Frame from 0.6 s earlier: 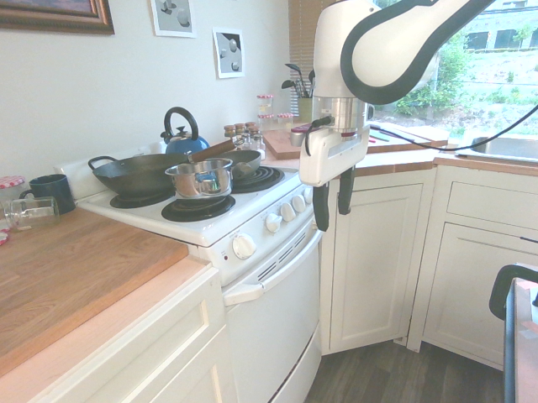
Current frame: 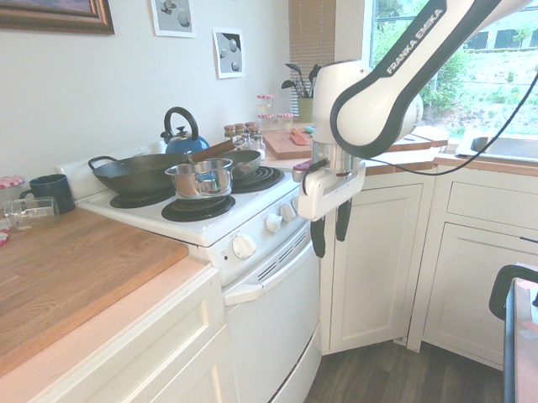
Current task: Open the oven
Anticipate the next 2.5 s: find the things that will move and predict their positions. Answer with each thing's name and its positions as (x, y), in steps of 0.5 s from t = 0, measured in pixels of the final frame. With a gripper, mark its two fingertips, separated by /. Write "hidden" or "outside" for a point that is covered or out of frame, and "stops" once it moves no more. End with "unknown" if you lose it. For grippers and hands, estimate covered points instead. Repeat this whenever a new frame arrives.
white oven door: (275, 314) (275, 314) (275, 314) (279, 316) (299, 323) (315, 329)
robot gripper with black fingers: (320, 256)/(340, 240) (291, 265)/(310, 250) (286, 269)/(304, 253) (292, 274)/(308, 258) (338, 287)/(351, 271) (361, 288)/(371, 272)

